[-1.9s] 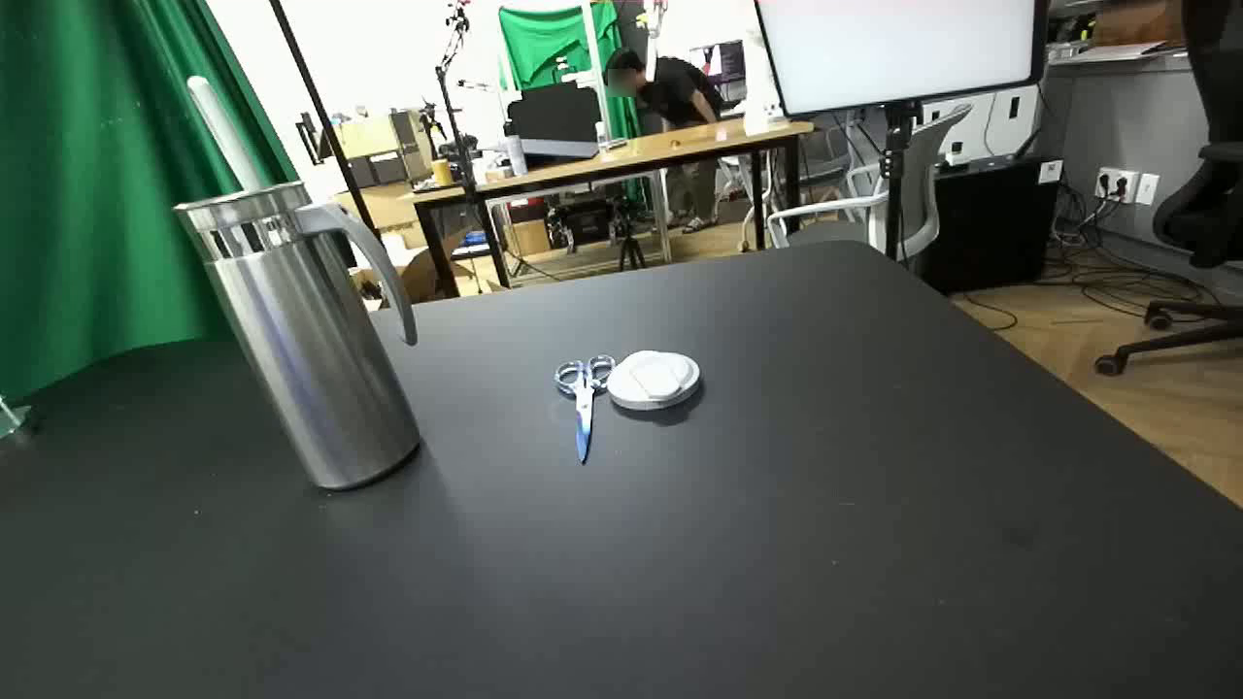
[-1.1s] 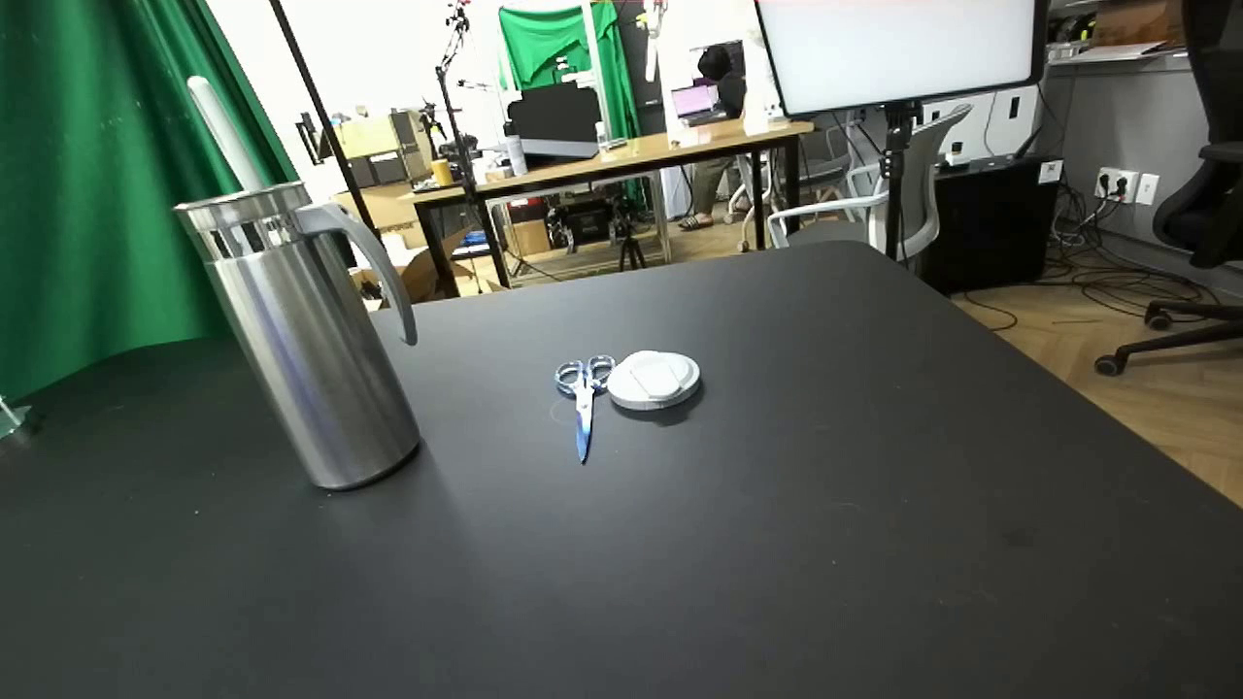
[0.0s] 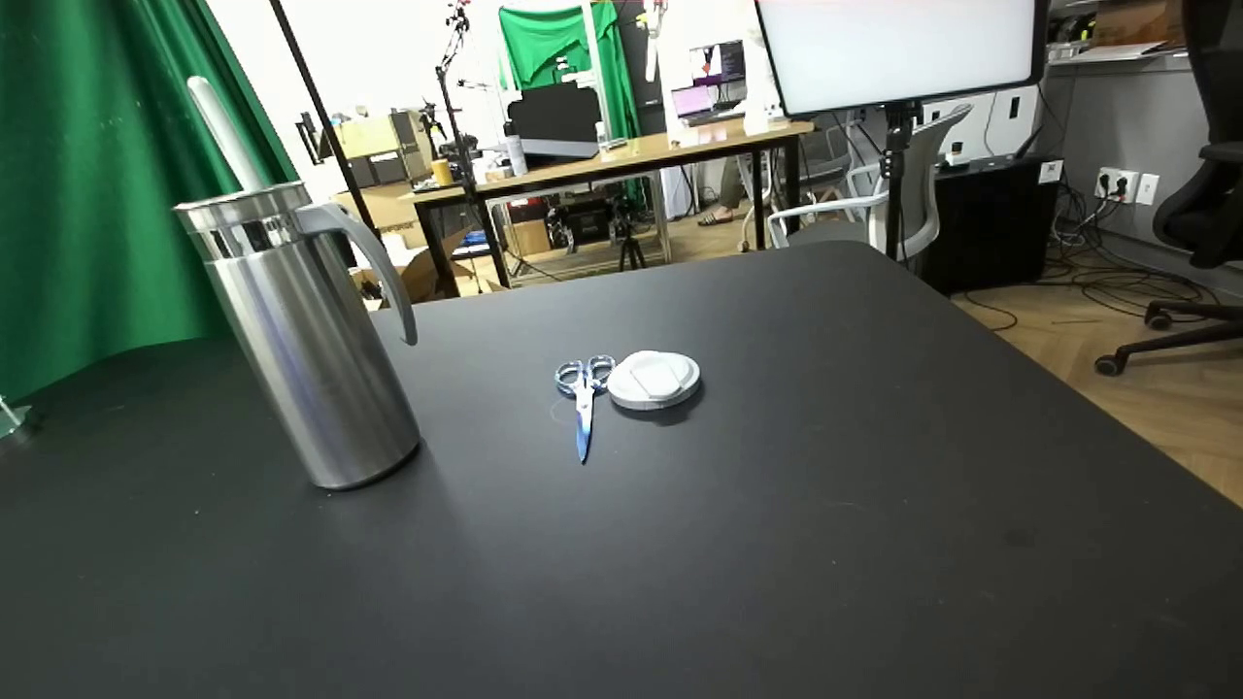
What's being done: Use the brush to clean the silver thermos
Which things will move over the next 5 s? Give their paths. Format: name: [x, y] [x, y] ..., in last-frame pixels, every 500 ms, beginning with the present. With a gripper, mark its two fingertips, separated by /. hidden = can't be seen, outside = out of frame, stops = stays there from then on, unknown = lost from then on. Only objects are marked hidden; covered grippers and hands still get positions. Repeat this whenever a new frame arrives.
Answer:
white bottle brush: [278, 260] [278, 260] [278, 260] [278, 260] [278, 260] [278, 260] [278, 260] [278, 260] [278, 260] [281, 260] [250, 235]
black robot gripper: outside outside [94, 46]/[266, 38] [110, 110]/[274, 95] [122, 125]/[281, 107] [126, 126]/[284, 107] [136, 126]/[291, 106] [161, 137]/[298, 117] [207, 153]/[285, 140] [229, 159]/[262, 152] [205, 137]/[229, 132]

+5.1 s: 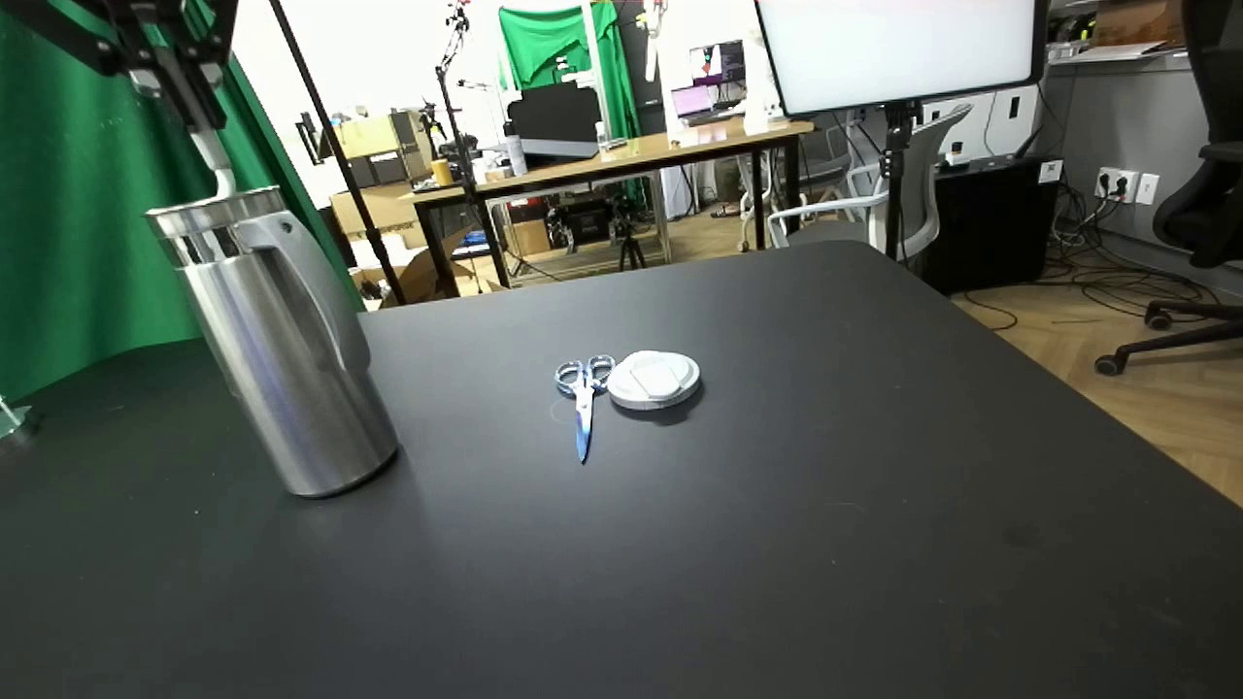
silver thermos: [282, 340] [276, 338] [275, 334] [276, 332] [276, 332] [277, 330] [281, 327] [282, 326] [282, 326] [290, 322] [302, 316]
white bottle brush: [239, 227] [180, 164] [149, 122] [171, 146] [237, 218] [224, 199] [182, 145] [188, 145] [239, 202] [237, 184] [212, 135]
black robot gripper: [196, 130]/[220, 124] [125, 43]/[150, 40] outside outside [212, 140]/[237, 134] [181, 91]/[208, 85] [126, 19]/[153, 18] [131, 12]/[158, 8] [194, 94]/[222, 87] outside outside

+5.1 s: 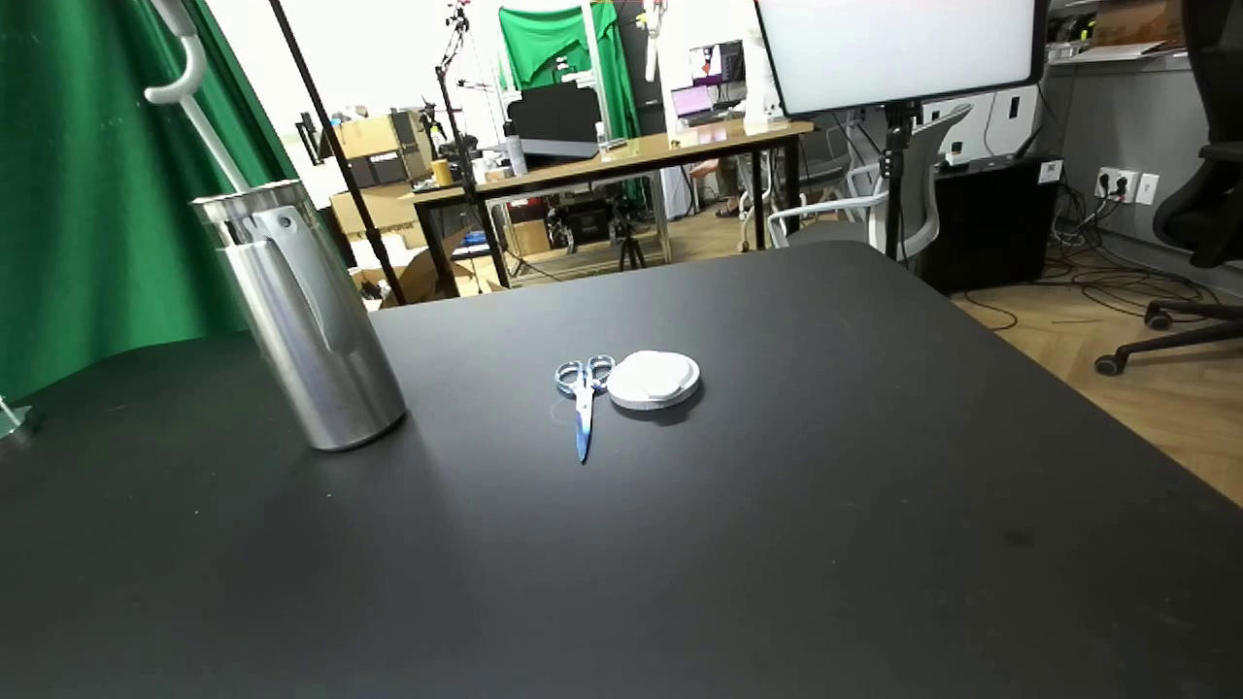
white bottle brush: [206, 122] [201, 121] [245, 178] [283, 223] [222, 152] [187, 90] [234, 146] [276, 205] [245, 167] [217, 129] [210, 117]
black robot gripper: outside [159, 8]/[186, 2] [201, 69]/[228, 63] [247, 134]/[272, 128] [196, 52]/[223, 47] outside [201, 43]/[228, 40] [242, 118]/[269, 111] [211, 66]/[239, 60] [182, 17]/[210, 13] [169, 0]/[196, 0]

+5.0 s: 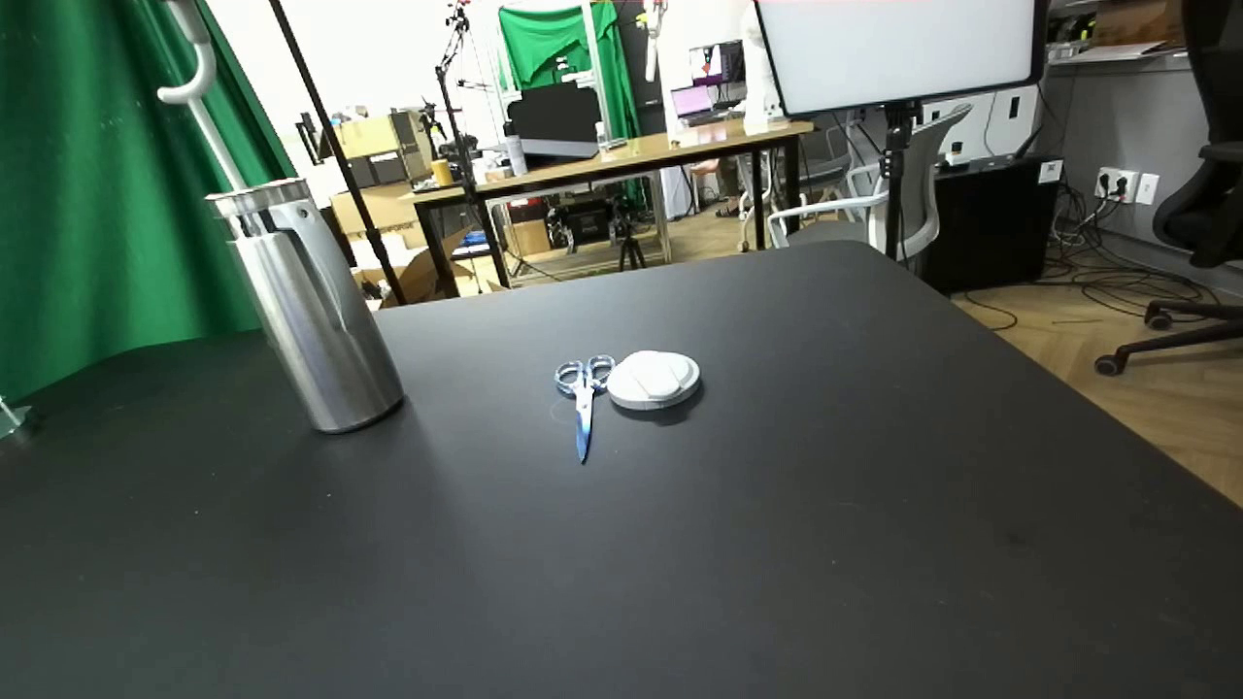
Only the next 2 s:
white bottle brush: [210, 117] [250, 179] [286, 235] [293, 238] [300, 240]
black robot gripper: [169, 0]/[196, 0] [213, 79]/[243, 73] [241, 146]/[274, 140] [159, 83]/[255, 76] [77, 20]/[236, 12]

